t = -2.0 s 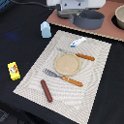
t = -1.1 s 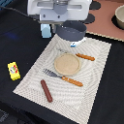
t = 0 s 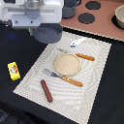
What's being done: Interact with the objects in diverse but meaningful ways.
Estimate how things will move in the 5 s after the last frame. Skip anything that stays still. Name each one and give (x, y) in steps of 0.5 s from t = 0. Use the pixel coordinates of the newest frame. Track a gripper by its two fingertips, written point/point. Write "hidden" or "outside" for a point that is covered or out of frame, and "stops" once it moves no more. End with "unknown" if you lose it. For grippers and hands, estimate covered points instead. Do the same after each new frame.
gray frying pan: (48, 32) (43, 33) (35, 44) (32, 49) (32, 50) (33, 51) stops
gripper: (33, 31)/(34, 31) (30, 36)/(31, 36) (23, 49)/(24, 49) (21, 54)/(21, 54) (22, 55)/(22, 54) (23, 58)/(24, 57) (23, 57)/(28, 54) (20, 46)/(33, 38) (22, 42)/(39, 33) (26, 47)/(44, 39) (30, 57)/(49, 50)

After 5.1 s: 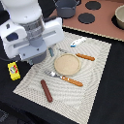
brown sausage: (46, 91) (46, 91) (46, 91) (46, 91) (47, 91) (43, 93) (48, 92) (63, 81) (63, 59) (51, 51) (43, 51)
gripper: (31, 60)/(50, 52) (34, 71)/(53, 64) (37, 82)/(56, 76) (36, 88)/(55, 82) (36, 88)/(55, 82) (37, 88)/(45, 86) (41, 88)/(45, 87) (58, 74)/(62, 72) (57, 51)/(61, 50) (46, 45)/(50, 44) (38, 45)/(42, 44)

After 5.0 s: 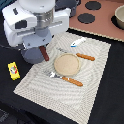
brown sausage: (43, 51) (39, 51) (35, 49) (33, 48) (35, 53) stops
gripper: (38, 45)/(42, 44) (35, 46)/(39, 45) (32, 46)/(35, 44) (27, 42)/(32, 41) (29, 31)/(44, 25) (44, 21)/(59, 14) (57, 24)/(71, 16) (64, 27)/(74, 17) (69, 31)/(72, 20) (74, 36)/(73, 25) (80, 40)/(76, 29)

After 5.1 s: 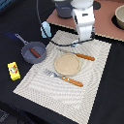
white and blue toy fish: (78, 42) (78, 42) (78, 42) (78, 42) (78, 42) (78, 42) (78, 42) (78, 43) (80, 37) (79, 32) (74, 33)
gripper: (81, 41)/(78, 30) (85, 46)/(82, 35) (81, 47)/(77, 37) (79, 47)/(76, 37) (79, 47)/(76, 37) (79, 47)/(76, 37) (79, 48)/(76, 37) (78, 44)/(77, 41) (84, 39)/(83, 35) (80, 32)/(80, 27) (75, 34)/(75, 30)

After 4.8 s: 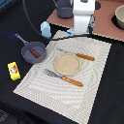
brown sausage: (35, 53) (35, 53) (35, 53) (35, 53) (35, 53) (35, 53) (35, 53) (36, 52) (37, 52) (38, 51) (38, 51)
white and blue toy fish: (76, 32) (70, 34) (65, 37) (60, 39) (54, 40) (49, 41) (42, 42) (38, 47) (34, 52) (31, 56) (31, 56)
gripper: (77, 33)/(77, 28) (71, 35)/(71, 31) (65, 38)/(66, 34) (60, 41)/(61, 36) (53, 42)/(55, 38) (44, 42)/(47, 38) (38, 43)/(40, 39) (32, 47)/(34, 43) (28, 47)/(32, 41) (21, 44)/(32, 33) (13, 50)/(26, 38)

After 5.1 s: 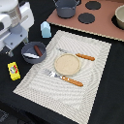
gripper: (11, 52)/(24, 40) (6, 59)/(20, 47) (10, 55)/(24, 44) (14, 51)/(29, 42) (14, 51)/(30, 43) (13, 51)/(30, 46) (11, 51)/(28, 46) (10, 52)/(26, 47) (11, 54)/(27, 50) (12, 54)/(26, 51) (19, 52)/(21, 51)

